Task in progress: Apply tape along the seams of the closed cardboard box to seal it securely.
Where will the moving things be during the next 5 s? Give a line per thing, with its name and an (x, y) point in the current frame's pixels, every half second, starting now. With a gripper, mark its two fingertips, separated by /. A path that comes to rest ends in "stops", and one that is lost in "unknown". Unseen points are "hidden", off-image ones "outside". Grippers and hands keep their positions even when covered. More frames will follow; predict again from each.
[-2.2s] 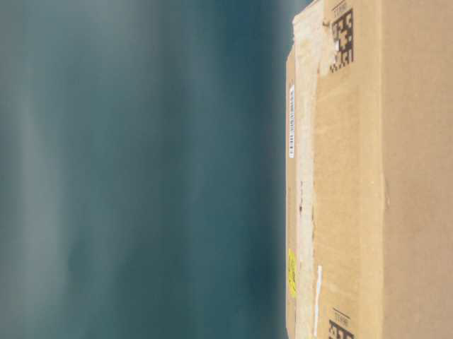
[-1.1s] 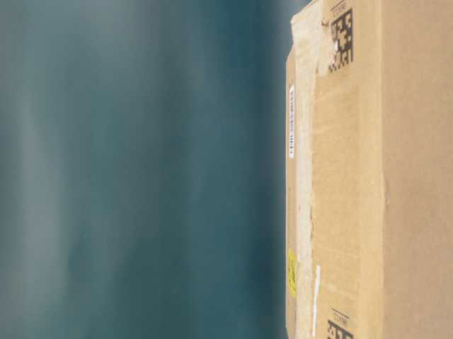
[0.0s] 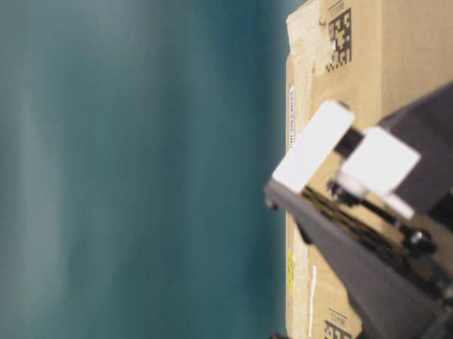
strip of brown tape: hidden hidden hidden hidden hidden (201, 143) (264, 165) (293, 183) (304, 189) (309, 189) (309, 189)
left gripper: outside outside outside outside outside (148, 173)/(160, 172) (235, 203)/(243, 211) (281, 225)/(286, 238) (301, 231)/(305, 245) (308, 231)/(313, 244) (309, 232)/(314, 244)
right gripper: outside outside outside outside outside outside outside outside (142, 15)/(150, 13) (164, 84)/(175, 81) (207, 143)/(220, 139)

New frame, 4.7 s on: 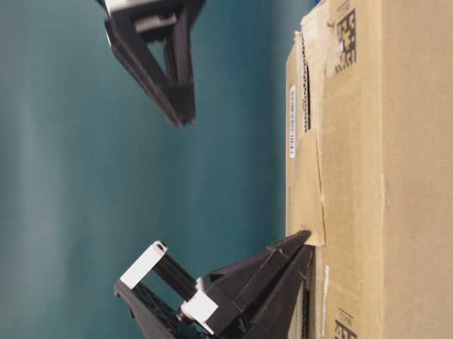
strip of brown tape: (309, 189) (310, 189) (311, 189) (313, 189) (314, 194) (316, 198) (317, 200) (313, 200) (308, 200) (303, 200) (314, 201)
left gripper: (309, 232)/(313, 244) (310, 232)/(314, 244) (311, 232)/(316, 244) (312, 231)/(316, 244) (285, 209)/(319, 248) (267, 203)/(320, 259) (267, 226)/(315, 278) (255, 223)/(290, 261) (239, 216)/(260, 237) (226, 208)/(234, 214) (285, 204)/(294, 210)
right gripper: (178, 126)/(190, 123) (225, 153)/(239, 150) (271, 179)/(287, 176) (301, 195)/(318, 193) (303, 194)/(320, 192) (304, 194)/(321, 192) (306, 193)/(323, 191) (276, 191)/(289, 189) (239, 190)/(249, 187) (205, 188)/(213, 186) (270, 204)/(278, 202)

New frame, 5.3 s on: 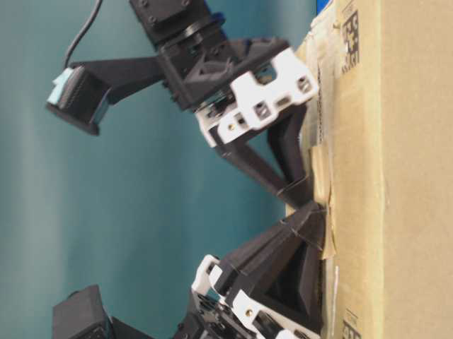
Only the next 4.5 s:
strip of brown tape: (319, 201) (320, 201) (315, 200) (313, 200) (321, 201) (324, 202) (319, 202) (314, 202) (311, 202) (310, 201)
left gripper: (315, 202)/(323, 208) (316, 232)/(323, 237) (294, 229)/(301, 234) (296, 205)/(305, 212) (321, 212)/(332, 218) outside outside outside outside outside
right gripper: (303, 212)/(311, 210) (312, 180)/(320, 177) (283, 164)/(291, 161) (272, 194)/(280, 191) (307, 219)/(315, 216) (295, 189)/(304, 185) (237, 130)/(246, 126) (180, 70)/(188, 68) outside outside

